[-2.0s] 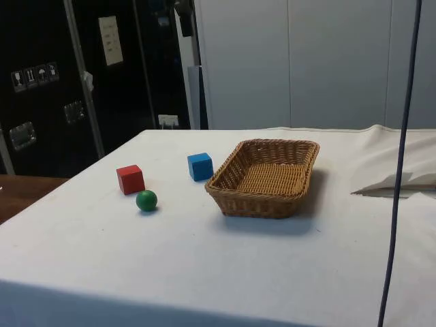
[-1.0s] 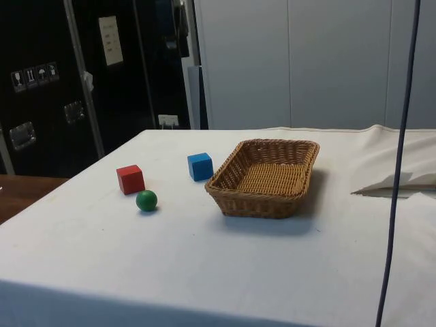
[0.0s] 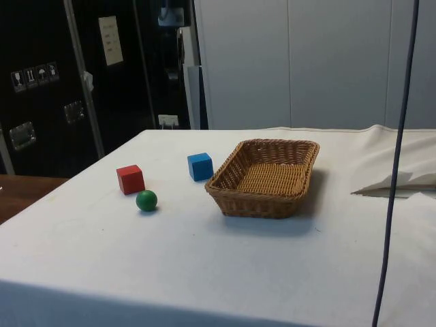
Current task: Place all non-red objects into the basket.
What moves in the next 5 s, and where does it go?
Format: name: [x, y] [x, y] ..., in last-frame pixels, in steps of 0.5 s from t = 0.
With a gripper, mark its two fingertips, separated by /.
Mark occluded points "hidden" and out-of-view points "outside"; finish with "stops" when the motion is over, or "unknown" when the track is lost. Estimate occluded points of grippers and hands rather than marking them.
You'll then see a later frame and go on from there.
robot gripper: [174, 79]/[180, 81] [178, 96]/[178, 94] [182, 114]/[179, 108] [189, 132]/[183, 123] [196, 144]/[189, 133] [199, 150]/[191, 139] [200, 161]/[192, 150] [202, 172]/[193, 159] [203, 172]/[194, 160] [205, 173]/[194, 161] [207, 173]/[195, 161]

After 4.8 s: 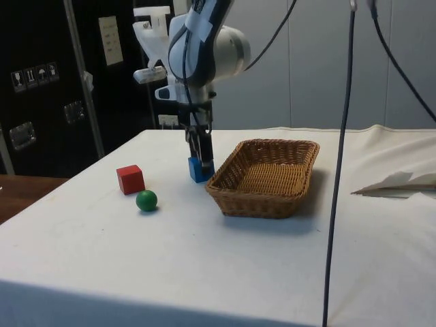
blue cube: [202, 168] [202, 168] [202, 168] [202, 168] [203, 169] [203, 170] [204, 170] [198, 151] [200, 135] [207, 119] [223, 115]
robot gripper: [206, 173]/[195, 161] [208, 172]/[195, 161] [209, 172]/[194, 160] [210, 171]/[194, 160] [210, 172]/[196, 162] [209, 174]/[197, 164] [209, 174]/[198, 165] [203, 154]/[192, 146] [205, 137]/[194, 129] [213, 121]/[201, 114] [229, 116]/[216, 111]

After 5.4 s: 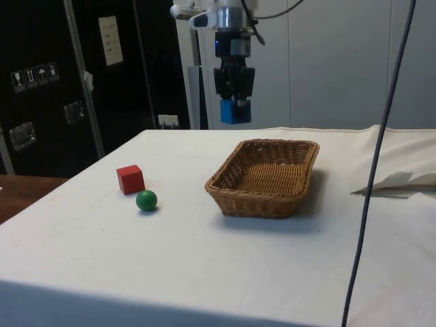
blue cube: [236, 111] [250, 123] [264, 137] [266, 151] [268, 164] stops
robot gripper: [243, 112]/[229, 108] [257, 123]/[242, 119] [271, 138]/[255, 133] [275, 147]/[256, 141] [279, 157]/[256, 149] [275, 147]/[251, 139] [260, 143]/[237, 136] [245, 139]/[223, 133] [227, 140]/[207, 133] [205, 148]/[188, 139] [187, 158]/[173, 147]

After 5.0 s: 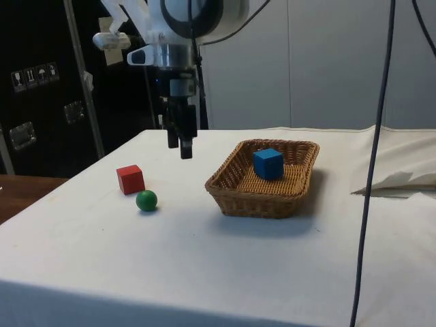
green ball: [146, 200] [146, 200] [146, 200] [146, 200] [146, 200] [146, 200] [146, 200] [147, 201] [147, 192] [147, 176] [150, 160]
robot gripper: [187, 158]/[173, 147] [169, 170]/[159, 159] [157, 182]/[150, 168] [150, 190]/[145, 177] [147, 198]/[143, 184] [143, 207]/[141, 192] [144, 211]/[141, 196] [146, 212]/[144, 198] [146, 203]/[144, 191] [146, 187]/[144, 176] [149, 171]/[148, 161]

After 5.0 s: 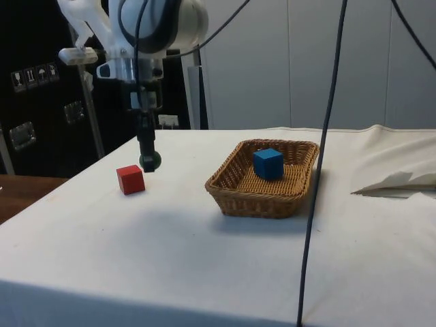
green ball: [150, 160] [159, 144] [173, 127] [189, 120] [208, 119] [226, 124] [238, 136] [249, 150] [254, 163] [255, 174] [249, 179]
robot gripper: [149, 171]/[148, 161] [159, 154]/[157, 145] [173, 138]/[171, 130] [189, 129]/[187, 123] [208, 128]/[205, 121] [227, 134]/[224, 126] [239, 146]/[236, 138] [249, 161]/[247, 151] [254, 174]/[252, 164] [255, 186]/[253, 173] [254, 185]/[252, 171]

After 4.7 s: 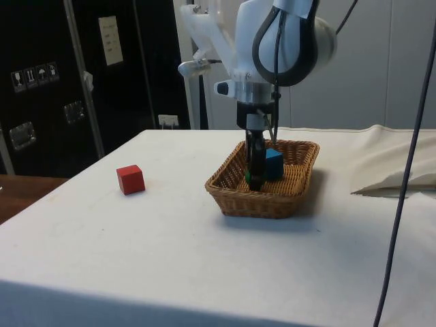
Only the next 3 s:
green ball: [255, 177] [245, 180] [239, 181] stops
robot gripper: [255, 189]/[253, 176] [254, 183]/[251, 169] [251, 169]/[248, 156] [242, 150]/[240, 139] [226, 137]/[227, 128] [211, 130]/[213, 122] [203, 129]/[205, 121]

